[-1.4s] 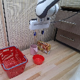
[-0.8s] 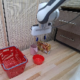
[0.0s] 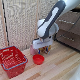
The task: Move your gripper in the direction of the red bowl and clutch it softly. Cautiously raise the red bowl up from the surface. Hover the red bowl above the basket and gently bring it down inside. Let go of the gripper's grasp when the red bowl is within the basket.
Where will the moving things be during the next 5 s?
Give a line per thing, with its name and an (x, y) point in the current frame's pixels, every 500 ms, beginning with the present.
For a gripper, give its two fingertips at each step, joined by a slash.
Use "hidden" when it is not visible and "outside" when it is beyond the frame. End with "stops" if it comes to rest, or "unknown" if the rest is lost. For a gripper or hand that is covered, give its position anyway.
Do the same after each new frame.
red bowl: (39, 60) (39, 60) (39, 60) (38, 60) (38, 59) (39, 58) (39, 53) (38, 44) (34, 33) (25, 32) (15, 39)
gripper: (47, 50)/(40, 52) (47, 56)/(40, 58) (47, 58)/(41, 61) (45, 59)/(42, 60) (43, 59)/(43, 59) (45, 57)/(45, 57) (45, 53)/(45, 53) (43, 43)/(43, 43) (39, 33)/(38, 33) (31, 32)/(30, 32) (21, 38)/(21, 38)

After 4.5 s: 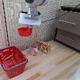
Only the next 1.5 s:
red bowl: (25, 32) (15, 39) (11, 45) (12, 58)
gripper: (31, 32)/(30, 32) (21, 38)/(21, 38) (16, 45)/(16, 45) (17, 48)/(15, 48)

